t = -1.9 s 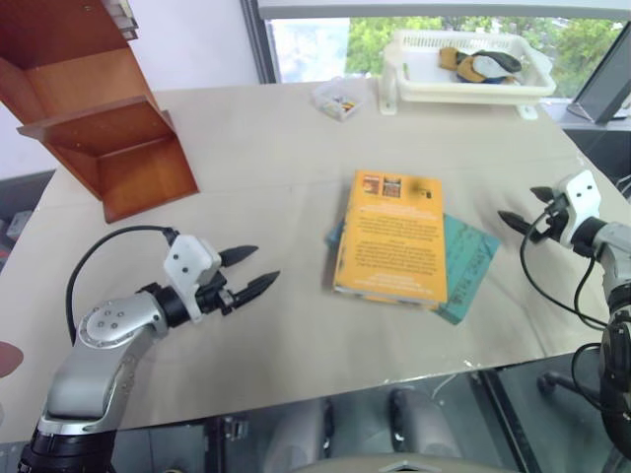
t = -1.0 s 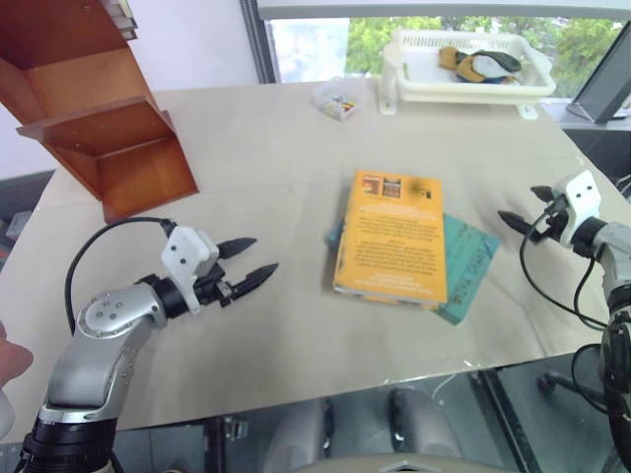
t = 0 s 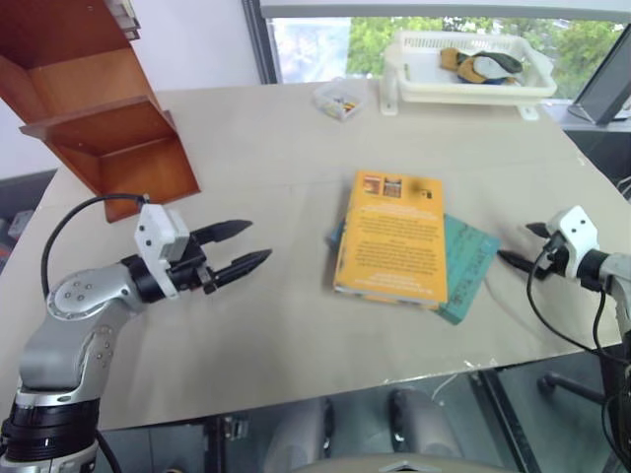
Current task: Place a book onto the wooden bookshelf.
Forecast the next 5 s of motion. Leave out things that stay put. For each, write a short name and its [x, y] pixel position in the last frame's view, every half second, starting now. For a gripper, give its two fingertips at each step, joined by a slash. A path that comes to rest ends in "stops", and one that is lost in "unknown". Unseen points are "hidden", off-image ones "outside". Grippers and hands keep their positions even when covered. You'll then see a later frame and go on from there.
yellow book: [393, 236] [362, 235] [341, 235] [338, 236] [333, 236] [329, 237] [316, 242] [315, 242] [320, 241] [325, 238] [334, 234]
teal book: [415, 244] [379, 241] [357, 239] [355, 238] [351, 238] [350, 238] [349, 238] [350, 238] [354, 238] [360, 237] [370, 237]
left gripper: [252, 223]/[272, 250] [255, 225]/[274, 252] [256, 231]/[274, 258] [242, 232]/[261, 255] [242, 242]/[257, 266] [239, 252]/[253, 278] [237, 256]/[251, 281] [238, 248]/[252, 263] [255, 241]/[263, 256] [274, 236]/[274, 251] [294, 233]/[288, 250]
right gripper: [496, 251]/[525, 226] [455, 248]/[479, 221] [431, 245]/[453, 218] [452, 233]/[478, 205] [415, 200]/[442, 170] [374, 205]/[396, 173] [355, 208]/[374, 175] [370, 213]/[391, 178] [425, 236]/[447, 195] [461, 269]/[477, 218] [481, 307]/[483, 247]

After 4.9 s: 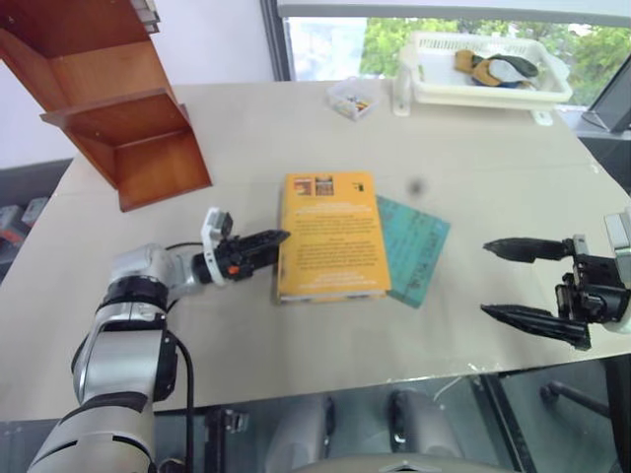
yellow book: [332, 235] [339, 231] [349, 176] [360, 122] [379, 75] [248, 44] [164, 45] [111, 67] [99, 81] [104, 84] [104, 84]
left gripper: [291, 233]/[285, 250] [309, 233]/[299, 249] [319, 195]/[309, 203] [329, 157]/[318, 157] [336, 118]/[326, 105] [243, 61]/[235, 46] [178, 51]/[173, 35] [132, 73]/[129, 57] [107, 89]/[103, 59] [99, 90]/[95, 48] [122, 88]/[112, 39]
right gripper: [480, 306]/[482, 246] [482, 308]/[487, 249] [483, 289]/[491, 232] [484, 269]/[495, 216] [487, 240]/[501, 191] [503, 211]/[503, 163] [508, 199]/[503, 151] [505, 200]/[501, 151] [504, 199]/[501, 150] [505, 198]/[502, 150] [509, 198]/[506, 150]

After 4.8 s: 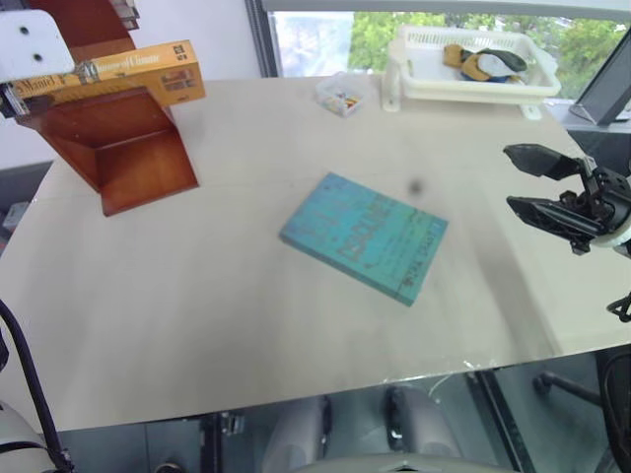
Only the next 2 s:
left gripper: [94, 75]/[90, 30] [164, 109]/[146, 54] [230, 153]/[200, 95] [276, 237]/[247, 200] [289, 274]/[260, 246]
right gripper: [506, 198]/[503, 150] [514, 199]/[511, 150] [521, 207]/[520, 161] [521, 247]/[535, 211] [524, 264]/[545, 235]

